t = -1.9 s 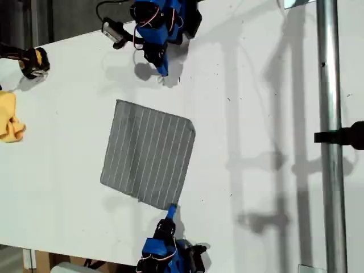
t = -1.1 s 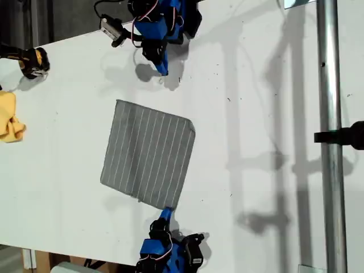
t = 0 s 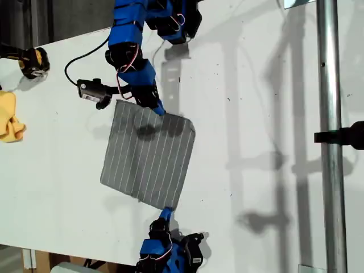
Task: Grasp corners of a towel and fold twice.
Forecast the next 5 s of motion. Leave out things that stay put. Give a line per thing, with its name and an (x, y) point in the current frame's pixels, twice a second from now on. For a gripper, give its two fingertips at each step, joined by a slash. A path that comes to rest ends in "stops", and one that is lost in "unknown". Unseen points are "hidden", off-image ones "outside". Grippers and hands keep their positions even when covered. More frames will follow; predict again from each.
robot's right gripper: (162, 112)/(162, 112) (170, 121)/(170, 121) (174, 123)/(161, 129) (178, 121)/(164, 128) (183, 119)/(171, 125) (187, 118)/(176, 123) (186, 121)/(175, 126) (182, 120)/(170, 125) (184, 124)/(173, 129) (186, 123)/(181, 126) (186, 123)/(186, 123)

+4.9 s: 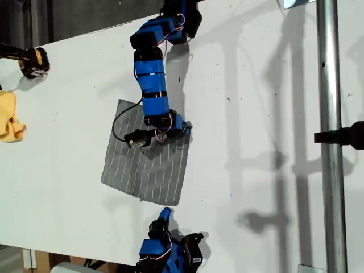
grey striped towel: (147, 153) (147, 153) (147, 153) (147, 153) (147, 153) (147, 153) (147, 153) (147, 153) (149, 151) (151, 148) (144, 144)
robot's left gripper: (172, 209)/(172, 209) (161, 209)/(161, 208) (160, 208)/(158, 207) (167, 207)/(154, 190) (164, 214)/(151, 202) (171, 214)/(159, 204) (172, 214)/(164, 208) (170, 211)/(169, 210) (168, 206)/(167, 205) (162, 196)/(161, 195) (133, 187)/(133, 187)
robot's right gripper: (186, 123)/(186, 123) (186, 124)/(186, 124) (187, 125)/(187, 125) (188, 125)/(188, 125) (189, 125)/(189, 125) (189, 125)/(189, 125) (189, 125)/(189, 125) (189, 124)/(188, 124) (188, 126)/(188, 126) (178, 129)/(178, 129) (145, 115)/(144, 115)

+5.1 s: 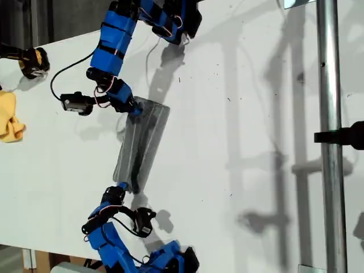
grey striped towel: (142, 143) (137, 142) (133, 140) (131, 141) (132, 143) (132, 145) (133, 145) (135, 143) stops
robot's left gripper: (129, 185)/(128, 185) (114, 178)/(113, 178) (112, 177)/(112, 177) (121, 184)/(121, 183) (129, 187)/(128, 187) (129, 189)/(129, 188) (117, 194)/(105, 190) (109, 202)/(94, 198) (110, 207)/(95, 204) (125, 217)/(114, 218) (152, 206)/(149, 206)
robot's right gripper: (138, 111)/(138, 111) (119, 102)/(119, 102) (115, 99)/(115, 99) (136, 102)/(136, 102) (151, 101)/(151, 102) (153, 99)/(153, 99) (140, 93)/(123, 99) (127, 78)/(107, 80) (127, 77)/(106, 79) (132, 65)/(110, 62) (151, 72)/(132, 69)

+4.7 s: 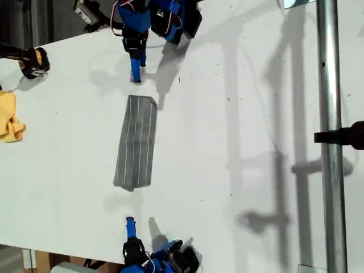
grey striped towel: (136, 143) (136, 143) (136, 143) (136, 142) (137, 139) (139, 133) (147, 113) (147, 120) (145, 128) (145, 132) (144, 133)
robot's left gripper: (136, 216)/(129, 216) (153, 205)/(151, 205) (154, 206)/(152, 206) (156, 207)/(153, 207) stops
robot's right gripper: (142, 68)/(123, 65) (152, 76)/(132, 73) (148, 90)/(131, 86) (143, 94)/(127, 90) (141, 106)/(131, 104) (140, 99)/(139, 99) (147, 74)/(146, 74) (132, 94)/(131, 94) (134, 128)/(134, 128) (130, 142)/(112, 143) (106, 126)/(104, 126)

